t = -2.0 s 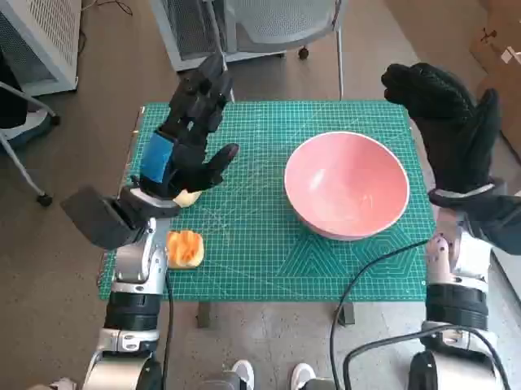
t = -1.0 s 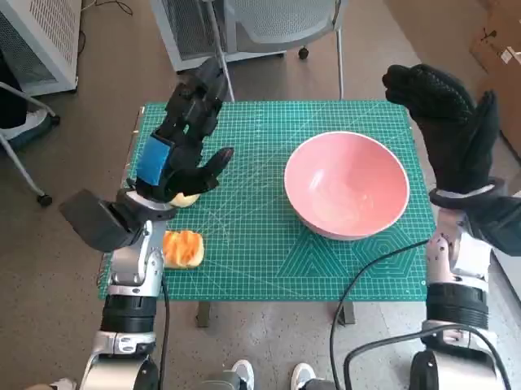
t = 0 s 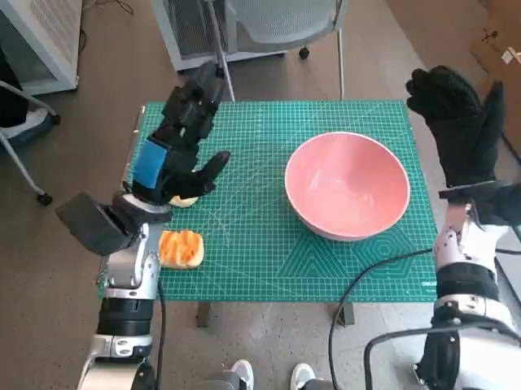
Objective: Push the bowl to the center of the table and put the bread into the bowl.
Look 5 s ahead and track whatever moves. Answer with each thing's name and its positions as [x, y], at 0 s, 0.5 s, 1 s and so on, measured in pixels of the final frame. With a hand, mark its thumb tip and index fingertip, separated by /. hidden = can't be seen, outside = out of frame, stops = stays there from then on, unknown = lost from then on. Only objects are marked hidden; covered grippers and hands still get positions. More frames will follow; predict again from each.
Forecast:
pink bowl: [347, 186] [347, 186] [347, 186] [347, 186] [347, 186] [347, 186] [347, 186] [335, 188] [321, 192] [307, 197] [295, 200]
left robot hand: [228, 153]/[211, 63] [227, 154]/[210, 63] [224, 158]/[206, 67] [221, 157]/[203, 67] [215, 159]/[197, 71] [210, 161]/[190, 76] [207, 160]/[187, 75] [206, 160]/[186, 74] [205, 164]/[184, 79] [202, 168]/[180, 82] [199, 174]/[174, 89]
right robot hand: [498, 82]/[415, 73] [493, 99]/[436, 94] [482, 119]/[439, 120] [464, 128]/[431, 134] [465, 135]/[430, 139] [451, 137]/[417, 141] [434, 136]/[401, 142] [422, 132]/[390, 136] [407, 122]/[374, 127] [390, 113]/[356, 118] [372, 106]/[337, 112]

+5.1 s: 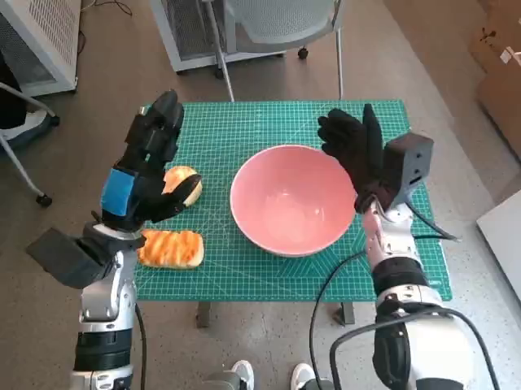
pink bowl: [293, 201] [281, 206] stops
long striped bread: [169, 249] [169, 249] [169, 249] [169, 249] [169, 249] [169, 249] [169, 249] [169, 249] [169, 249] [170, 245] [175, 232]
left robot hand: [199, 175]/[173, 91] [191, 178]/[161, 98] [184, 176]/[149, 97] [176, 175]/[139, 90] [173, 194]/[148, 104] [168, 236]/[167, 143] [167, 266]/[182, 186] [166, 269]/[179, 196] [165, 269]/[178, 204] [165, 264]/[179, 206] [167, 251]/[175, 199]
right robot hand: [368, 105]/[333, 111] [351, 105]/[317, 113] [367, 93]/[329, 100] [439, 58]/[372, 55] [497, 66]/[390, 47] [504, 86]/[389, 63] [495, 92]/[386, 71] [489, 92]/[381, 74] [485, 92]/[377, 75] [482, 93]/[374, 76] [484, 97]/[375, 78]

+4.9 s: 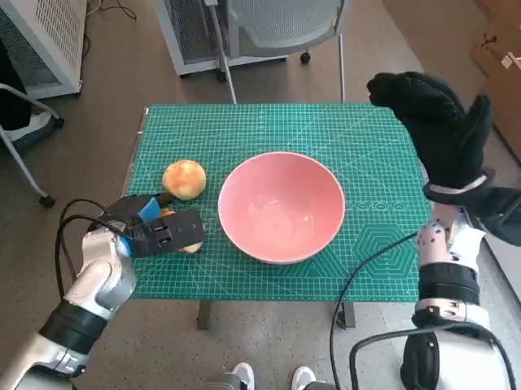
long striped bread: [174, 232] [178, 236] [175, 247] [180, 220] [210, 191] [261, 180] [291, 184] [282, 196] [275, 208] [273, 226] [280, 211]
left robot hand: [167, 251]/[174, 197] [165, 253]/[178, 207] [161, 266]/[184, 227] [162, 236]/[193, 192] [189, 204]/[224, 160] [239, 192]/[275, 152] [269, 195]/[304, 158] [259, 197]/[300, 151] [256, 203]/[295, 128] [231, 195]/[268, 114] [195, 178]/[218, 96]
right robot hand: [484, 97]/[374, 78] [485, 98]/[376, 79] [482, 102]/[373, 82] [474, 102]/[367, 84] [471, 101]/[363, 84] [471, 103]/[365, 85] [484, 110]/[377, 88] [484, 112]/[380, 87] [482, 109]/[378, 87] stops

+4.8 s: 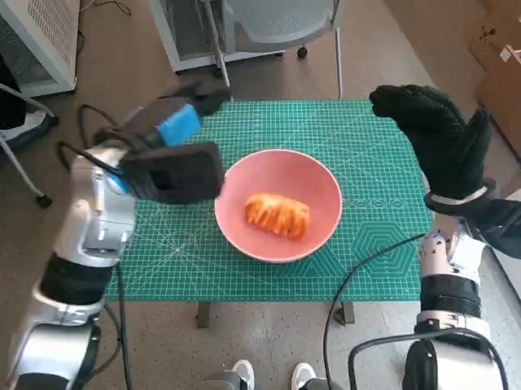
long striped bread: [277, 215] [286, 205] stops
round bread bun: hidden [183, 179] [183, 179] [183, 179] [183, 179] [183, 179] hidden [182, 179] [181, 180] [181, 172] [182, 162]
left robot hand: [199, 179]/[230, 93] [187, 177]/[200, 100] [188, 187]/[200, 116] [188, 197]/[200, 131] [187, 204]/[198, 144] [183, 206]/[191, 150] [180, 199]/[188, 147] [179, 201]/[190, 152] [177, 202]/[190, 158] [175, 193]/[190, 150] [174, 184]/[192, 139]

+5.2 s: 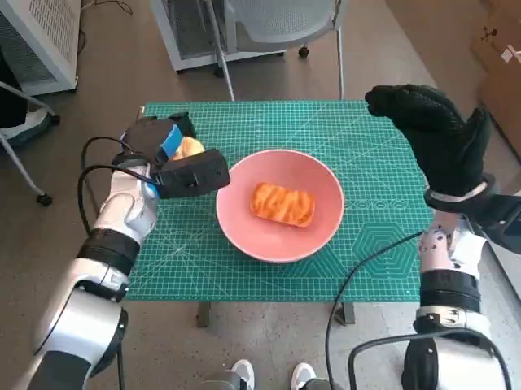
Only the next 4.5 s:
round bread bun: [183, 158] [196, 136] [235, 140] [264, 157] [285, 188] [298, 224] [275, 231] [282, 231] [287, 231] [287, 231]
left robot hand: [174, 180]/[194, 134] [184, 158]/[206, 111] [216, 160]/[247, 114] [243, 173]/[280, 132] [257, 192]/[296, 146] [262, 205]/[299, 135] [263, 197]/[282, 104] [261, 171]/[243, 47] [248, 166]/[212, 31] [246, 171]/[204, 30]
right robot hand: [479, 108]/[372, 91] [479, 106]/[371, 90] [477, 108]/[371, 92] [481, 110]/[373, 92] [486, 115]/[377, 94] [486, 116]/[378, 94] [486, 114]/[378, 92] [491, 112]/[380, 87] [493, 107]/[382, 80] [493, 97]/[383, 71]

